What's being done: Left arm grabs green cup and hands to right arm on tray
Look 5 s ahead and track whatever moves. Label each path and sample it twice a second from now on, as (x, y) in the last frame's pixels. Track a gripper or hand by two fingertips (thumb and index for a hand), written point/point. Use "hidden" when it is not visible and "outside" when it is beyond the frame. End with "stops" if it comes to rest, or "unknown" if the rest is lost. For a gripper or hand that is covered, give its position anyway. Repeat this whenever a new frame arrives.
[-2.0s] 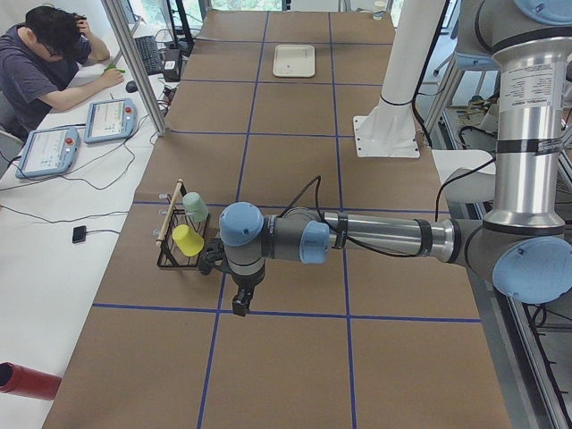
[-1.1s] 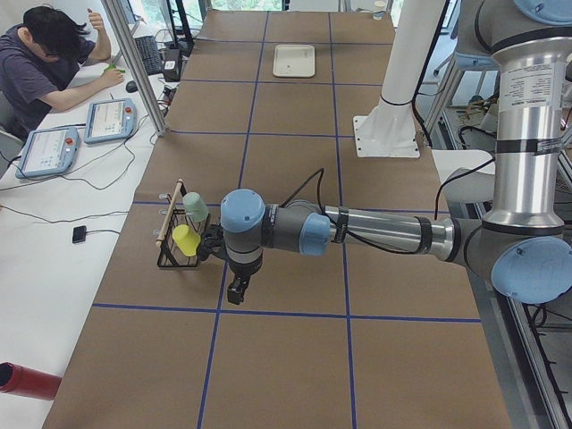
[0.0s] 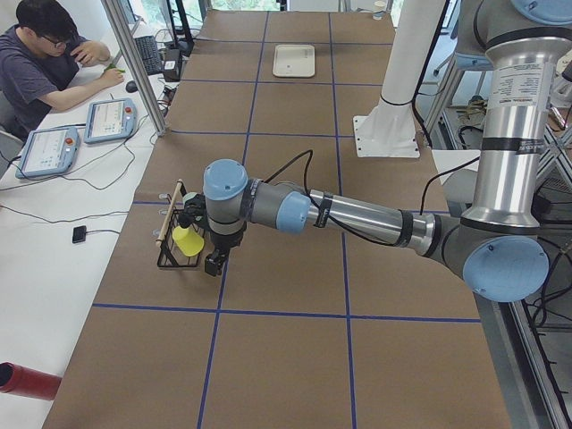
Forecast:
hand on the left: (76, 52)/(71, 55) (74, 39)/(68, 36) (71, 27)/(66, 19) (71, 24)/(66, 17) (71, 20)/(67, 14) (71, 20)/(67, 14) (69, 36)/(64, 27) (65, 30)/(62, 21) (62, 23)/(59, 14) stops
robot's left gripper: (218, 272)/(235, 246) (205, 270)/(225, 246) (178, 266)/(200, 242) (177, 245)/(194, 222) (184, 228)/(201, 207) (192, 212)/(205, 190) (193, 203)/(204, 183) (192, 202)/(202, 183) (192, 204)/(202, 186) (191, 206)/(201, 188) (188, 207)/(199, 190)

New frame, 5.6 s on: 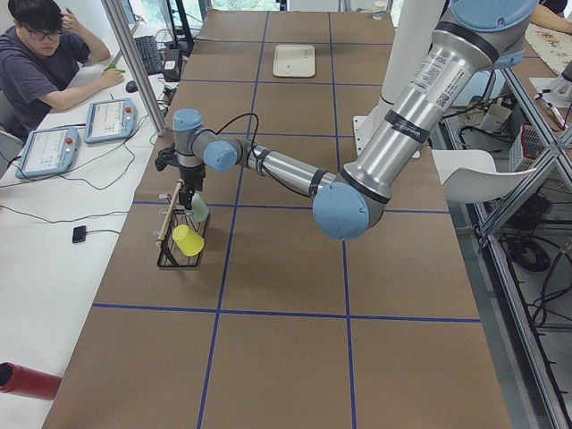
pale green cup: (196, 206) (196, 206) (196, 206) (195, 204) (194, 202) (198, 182) (203, 166) (210, 156) (214, 148) hidden hidden
hand on the left: (63, 26)/(59, 16) (60, 19)/(55, 10) (58, 14)/(52, 6) (59, 21)/(54, 13) (61, 28)/(56, 20) (62, 29)/(58, 21) (63, 30)/(60, 21) (65, 30)/(61, 22) (68, 30)/(65, 23) (79, 32)/(76, 26) (89, 34)/(87, 28)
robot's left gripper: (189, 209)/(199, 192) (190, 210)/(200, 193) (190, 210)/(200, 195) (191, 208)/(199, 196) (187, 205)/(195, 193) (191, 186)/(199, 174) (197, 167)/(205, 155) (202, 160)/(208, 147) (217, 148)/(219, 134) (243, 126)/(243, 112) (264, 100)/(262, 83)
robot's right gripper: (281, 12)/(277, 4) (281, 12)/(277, 4) (281, 12)/(277, 4) (281, 12)/(277, 4) (281, 12)/(277, 4) (281, 12)/(277, 4) (281, 12)/(277, 4) (276, 13)/(273, 7) (270, 18)/(270, 14) (267, 24)/(268, 23) (263, 19)/(265, 23)

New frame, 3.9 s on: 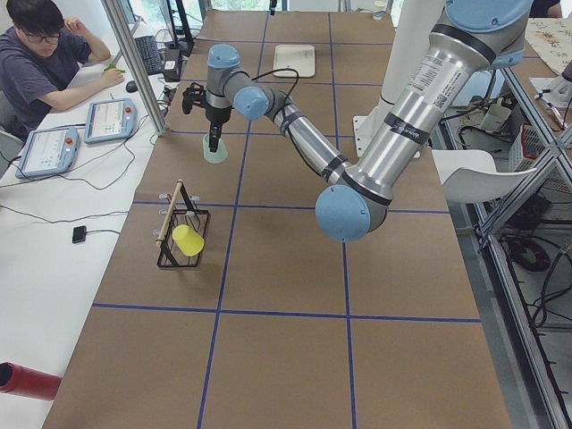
hand on the left: (66, 30)/(63, 22) (76, 32)/(73, 25) (87, 34)/(84, 28) (96, 36)/(94, 30) (87, 34)/(85, 28) (79, 32)/(76, 26) (71, 30)/(67, 24) (71, 30)/(67, 24) stops
robot's left gripper: (213, 151)/(216, 138) (236, 132)/(236, 118) (261, 105)/(259, 89) (272, 87)/(270, 70) (277, 74)/(273, 56) (280, 65)/(277, 46) (283, 51)/(279, 32) (287, 42)/(283, 23) (291, 40)/(286, 21) (294, 41)/(289, 22) (298, 41)/(293, 22)
robot's right gripper: (271, 17)/(270, 12) (268, 24)/(268, 22) (264, 20)/(266, 23) (260, 15)/(263, 23) (266, 20)/(266, 33) (277, 21)/(276, 39) (284, 6)/(284, 29) (293, 4)/(294, 29) stops

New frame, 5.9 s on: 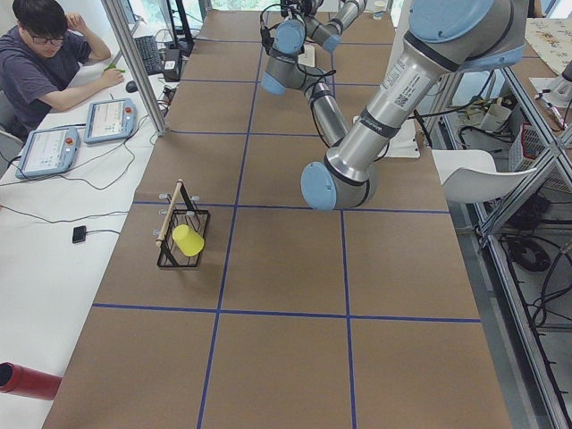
hand on the left: (69, 26)/(65, 19) (69, 26)/(65, 18) (69, 25)/(65, 18) (68, 26)/(64, 19) (66, 28)/(61, 21) (65, 29)/(59, 22) (63, 31)/(58, 23) (62, 32)/(56, 24) stops
robot's left gripper: (299, 39)/(294, 20) (299, 36)/(295, 17) (296, 40)/(291, 13) (290, 55)/(285, 29) (272, 79)/(268, 54) (249, 103)/(248, 80) (236, 131)/(240, 109) (225, 173)/(235, 154) (218, 223)/(234, 204) (209, 276)/(227, 252) (228, 317)/(242, 287)
robot's right gripper: (290, 12)/(291, 18) (290, 13)/(291, 18) (289, 18)/(289, 19) (279, 32)/(279, 33) (265, 55)/(265, 56) (258, 65)/(258, 65) (263, 54)/(264, 54) (272, 47)/(272, 46) (278, 46)/(278, 46) (283, 48)/(283, 48) (288, 49)/(288, 48)

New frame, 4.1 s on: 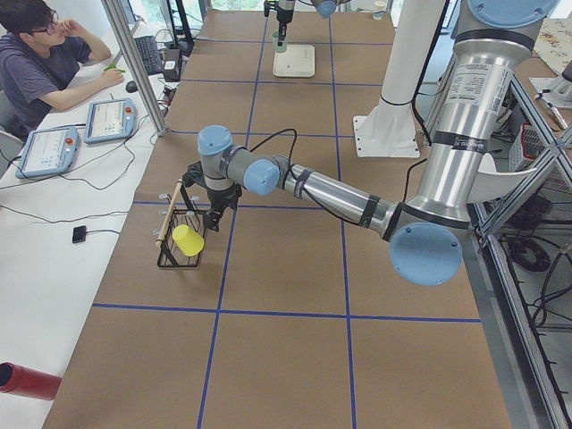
pale green cup: (280, 41) (284, 43) (288, 44) (288, 47) (288, 49) (288, 51) stops
robot's left gripper: (216, 230)/(233, 211) (210, 284)/(227, 259) (230, 318)/(243, 288) (231, 317)/(245, 286) (231, 314)/(245, 284) (231, 314)/(245, 283) (232, 315)/(246, 285) (240, 322)/(254, 291) (250, 325)/(262, 294) (256, 324)/(266, 292) (258, 328)/(267, 294)
robot's right gripper: (279, 47)/(279, 46) (284, 48)/(284, 48) (288, 49)/(288, 48) (286, 49)/(286, 48) (286, 54)/(287, 53) (287, 56)/(287, 49) (287, 43)/(286, 35) (288, 24)/(285, 16) (293, 8)/outside stops

